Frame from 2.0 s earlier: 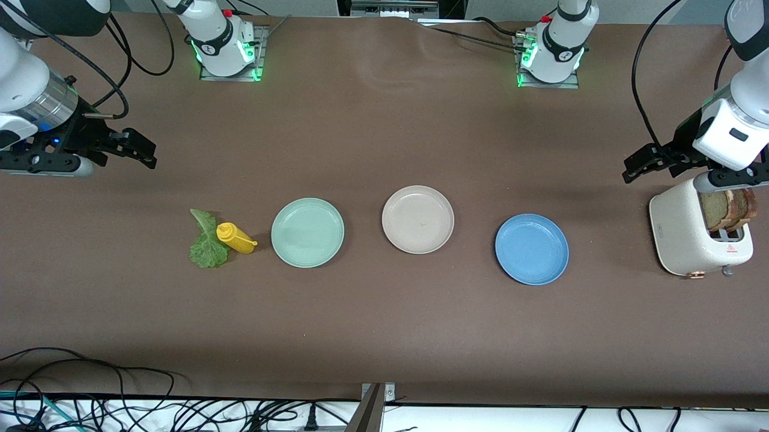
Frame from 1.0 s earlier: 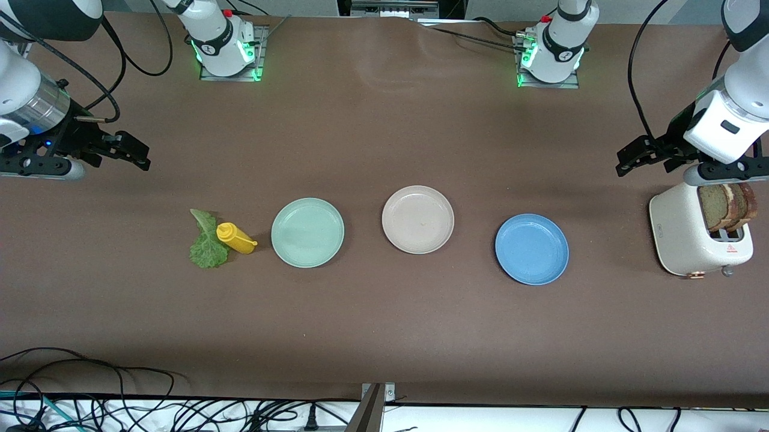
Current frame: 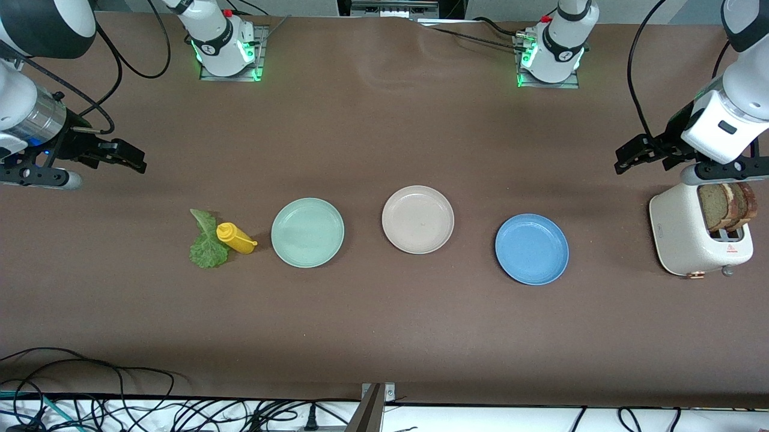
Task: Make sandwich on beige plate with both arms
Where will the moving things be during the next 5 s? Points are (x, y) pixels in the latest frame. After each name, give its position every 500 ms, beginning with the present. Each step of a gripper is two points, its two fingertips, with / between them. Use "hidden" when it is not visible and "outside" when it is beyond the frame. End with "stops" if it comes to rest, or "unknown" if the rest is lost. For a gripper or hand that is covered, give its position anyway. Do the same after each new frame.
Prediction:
bread slice: (719, 210) (719, 210) (719, 210) (719, 210) (719, 210) (719, 210) (719, 210) (719, 209) (722, 205) (647, 202) (548, 198)
robot's left gripper: (618, 169)/(662, 166) (628, 167)/(674, 162) (639, 169)/(686, 166) (671, 187)/(718, 185) (689, 194)/(731, 194) (700, 194)/(741, 194) (698, 196)/(735, 195) (711, 195)/(719, 195) (727, 192)/(733, 191) (697, 170)/(700, 170) (565, 181)/(567, 182)
robot's right gripper: (98, 165)/(141, 169) (100, 162)/(143, 167) (102, 163)/(144, 167) (103, 165)/(146, 168) (95, 165)/(138, 168) (96, 167)/(138, 170) (92, 171)/(133, 173) (100, 185)/(139, 186) (119, 198)/(152, 193) (134, 210)/(164, 198) (164, 219)/(191, 206)

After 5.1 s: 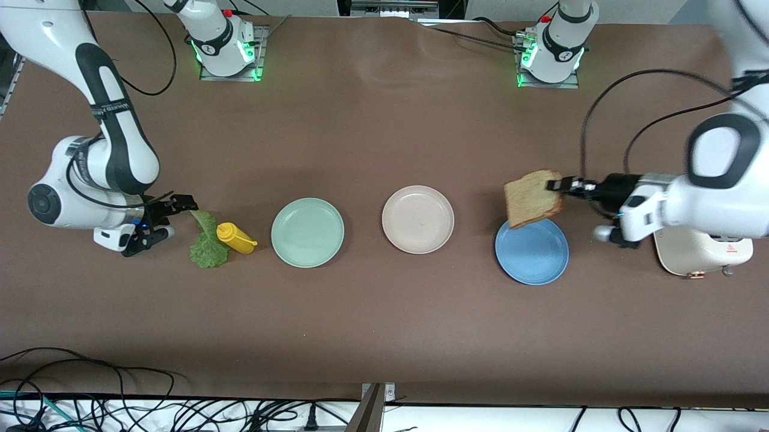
bread slice: (533, 198) (483, 201) (433, 205) (390, 208) stops
green lettuce leaf: (208, 241) (208, 242) (209, 244) (206, 245) (179, 250) (166, 250) (202, 235) (258, 223) (335, 222) (368, 222) (384, 217)
robot's left gripper: (546, 185)/(548, 185) (448, 204)/(451, 204) (424, 198)/(426, 198) (400, 194)/(404, 195) (408, 209)/(428, 213) (441, 218)/(464, 224) (500, 219)/(530, 226) (557, 230)/(595, 230) (582, 207)/(625, 207) (606, 177)/(656, 178) (606, 158)/(655, 160)
robot's right gripper: (168, 221)/(194, 207) (178, 224)/(203, 211) (188, 228)/(209, 216) (200, 226)/(205, 223) (182, 227)/(183, 226) (144, 223)/(146, 222) (167, 207)/(168, 206) (260, 187)/(262, 186) (350, 190)/(351, 190) (380, 195)/(382, 195) (391, 192)/(392, 192)

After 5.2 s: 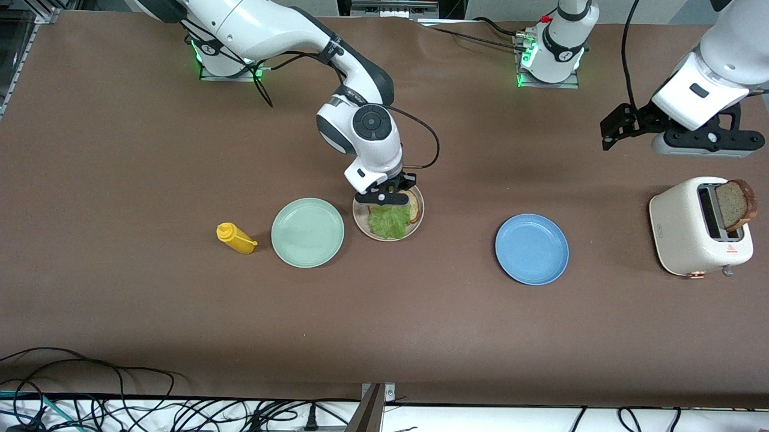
robot's left gripper: (606, 146)/(655, 148) (607, 139)/(657, 142) (607, 141)/(656, 144) (607, 148)/(655, 151) (617, 151)/(666, 152) (625, 152)/(674, 152) (631, 152)/(680, 151) (622, 152)/(671, 153) stops
robot's right gripper: (388, 191)/(396, 192) (376, 187)/(399, 190) (311, 193)/(345, 203) (246, 209)/(285, 216) (187, 226)/(229, 214) (157, 235)/(191, 210) (169, 245)/(191, 214) (189, 245)/(203, 212) (208, 247)/(217, 215) (223, 251)/(231, 220) (229, 253)/(237, 222)

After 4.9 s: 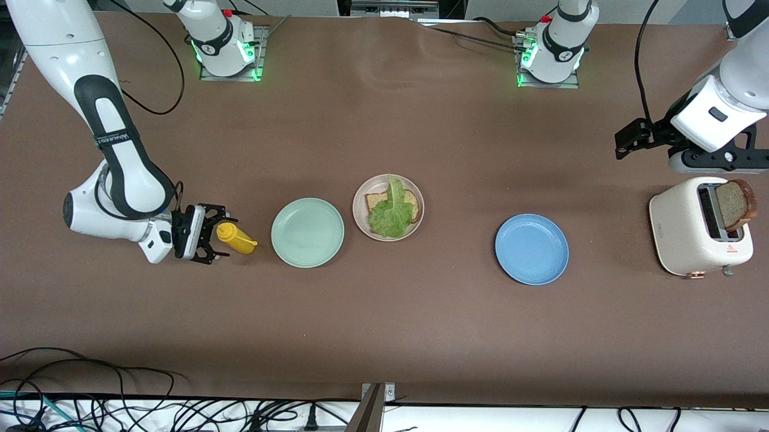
yellow mustard bottle: (236, 238) (237, 238) (241, 238) (252, 237) (264, 236) (314, 218) (333, 204) (335, 194) (337, 188) (348, 185) (348, 185)
robot's right gripper: (227, 253)/(235, 221) (237, 254)/(244, 223) (244, 247)/(248, 231) (250, 245)/(255, 233) (261, 238)/(265, 231) (299, 217)/(304, 211) (314, 204)/(319, 199) (324, 194)/(329, 189) (328, 186)/(333, 181) (338, 182)/(342, 178) (336, 184)/(339, 180)

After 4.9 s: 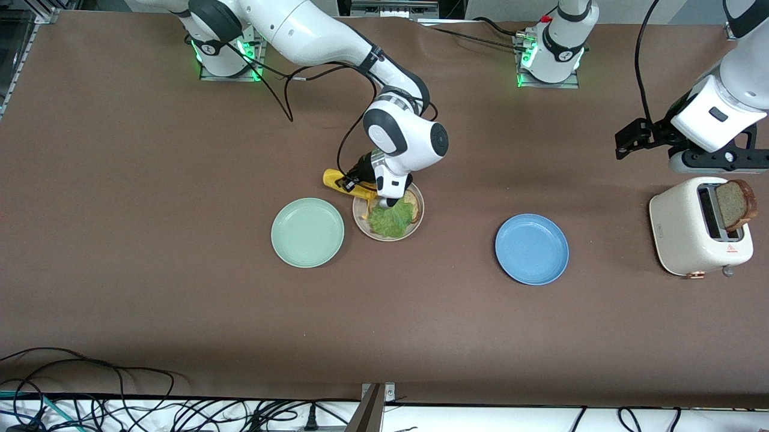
yellow mustard bottle: (348, 185) (346, 185) (340, 190) (317, 201) (287, 213) (257, 226) (244, 232) (241, 236) (237, 239) stops
robot's left gripper: (619, 154)/(667, 155) (619, 154)/(667, 155) (619, 154)/(667, 155) (619, 154)/(667, 155) (634, 163)/(681, 161) (716, 171)/(758, 165) (719, 194)/(764, 193) (732, 196)/outside (726, 197)/(768, 196) (725, 197)/(767, 196) (723, 196)/(762, 196)
robot's right gripper: (337, 184)/(341, 180) (335, 183)/(338, 179) (332, 189)/(336, 184) (319, 191)/(324, 187) (296, 195)/(303, 190) (253, 212)/(259, 207) (226, 235)/(232, 229) (224, 246)/(231, 240) (232, 241)/(237, 235) (239, 242)/(244, 237) (239, 243)/(244, 238)

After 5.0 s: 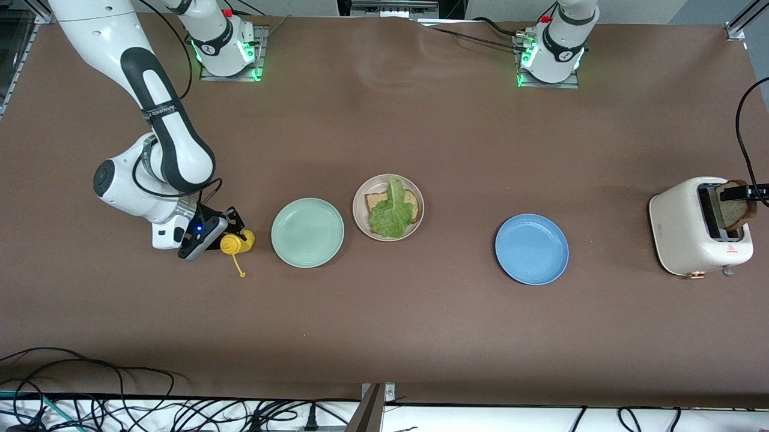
bread slice: (735, 205) (734, 205) (734, 205) (732, 205) (743, 202) (746, 187) (685, 196) (592, 200) (494, 181) (427, 172) (401, 178)
robot's left gripper: (723, 196)/(762, 196) (730, 195)/(744, 195) (735, 195)/(740, 195) (734, 195)/(738, 195) (749, 185)/(753, 185) (761, 170)/(765, 170) (716, 174)/(719, 173) (603, 187)/(605, 187) (497, 171)/(499, 172) (434, 161)/(436, 162) (403, 171)/(405, 172)
robot's right gripper: (239, 243)/(244, 238) (236, 246)/(249, 232) (236, 241)/(254, 221) (225, 236)/(245, 213) (206, 217)/(232, 199) (150, 208)/(181, 197) (103, 192)/(142, 187) (73, 176)/(116, 174) (59, 166)/(102, 168) (72, 163)/(116, 166) (79, 162)/(121, 167)

